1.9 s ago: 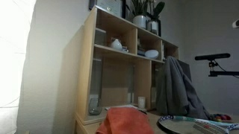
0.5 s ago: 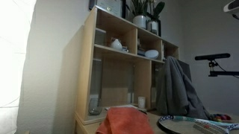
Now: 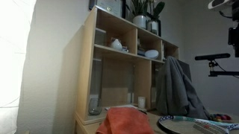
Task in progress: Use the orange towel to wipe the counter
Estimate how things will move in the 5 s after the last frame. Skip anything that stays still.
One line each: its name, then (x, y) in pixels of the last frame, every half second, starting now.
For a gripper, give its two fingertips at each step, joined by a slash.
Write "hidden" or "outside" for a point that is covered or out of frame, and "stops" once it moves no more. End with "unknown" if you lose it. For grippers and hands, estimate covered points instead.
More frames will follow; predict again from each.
gripper: outside (233, 56)/outside (233, 57)/outside (220, 65)/outside (189, 73)/(213, 74) (173, 81)/(195, 83) (163, 85)/(170, 85) (159, 92)/(157, 95) (156, 101)/(153, 107) (156, 105)/(152, 113) (152, 104)/(142, 108)

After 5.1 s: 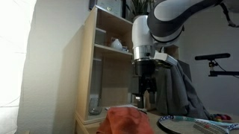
gripper: (152, 104)/(141, 108) (152, 106)/(141, 110) (151, 122)/(140, 130) (146, 126)/outside (144, 129)/outside (148, 133)/outside (150, 133)/outside outside outside outside (139, 132)/outside

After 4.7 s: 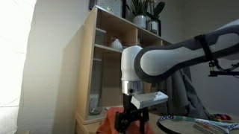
orange towel: (125, 122) (125, 122) (125, 122) (124, 122) (122, 122) (123, 123) (127, 123) (130, 123) (126, 123) (122, 123) (121, 123)
gripper: (142, 133)/outside (139, 133)/outside outside outside outside outside outside outside outside outside outside

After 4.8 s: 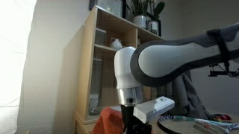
orange towel: (119, 124) (124, 123) (128, 123) (132, 123) (132, 123) (127, 124) (124, 124) (121, 124) stops

